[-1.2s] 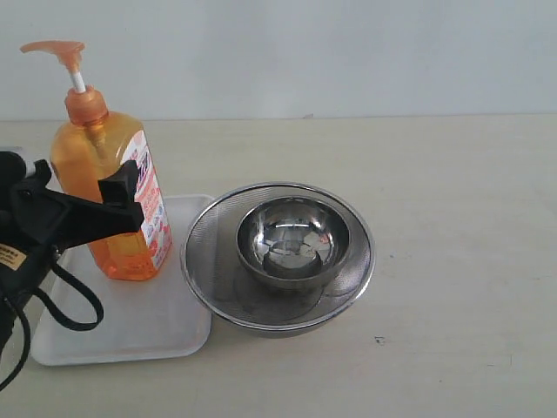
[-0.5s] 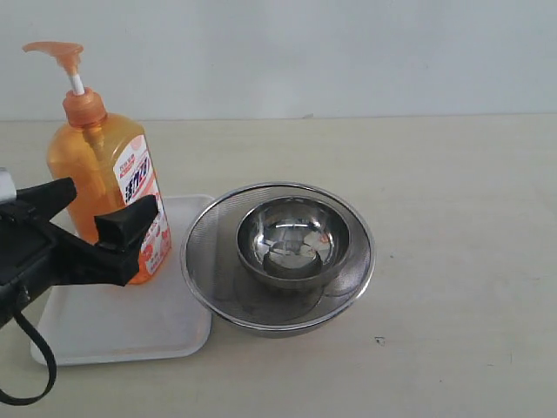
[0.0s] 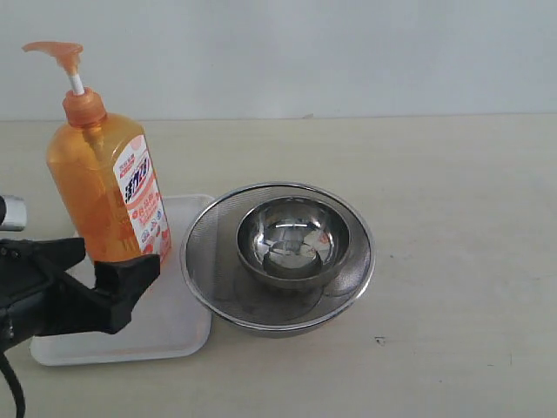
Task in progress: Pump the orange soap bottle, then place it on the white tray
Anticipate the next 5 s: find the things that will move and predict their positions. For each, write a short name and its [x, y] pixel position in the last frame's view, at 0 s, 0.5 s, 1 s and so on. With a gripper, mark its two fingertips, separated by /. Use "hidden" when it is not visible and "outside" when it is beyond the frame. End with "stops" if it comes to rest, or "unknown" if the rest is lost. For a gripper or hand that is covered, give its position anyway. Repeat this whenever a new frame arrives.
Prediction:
orange soap pump bottle: [109, 186] [109, 186] [109, 186] [117, 184] stops
robot's left gripper: [86, 247]/[154, 263] outside outside [54, 195]/[59, 197] [69, 192]/[73, 193] [33, 191]/[38, 192] [83, 224]/[87, 228] [99, 372]/[99, 383] outside outside outside

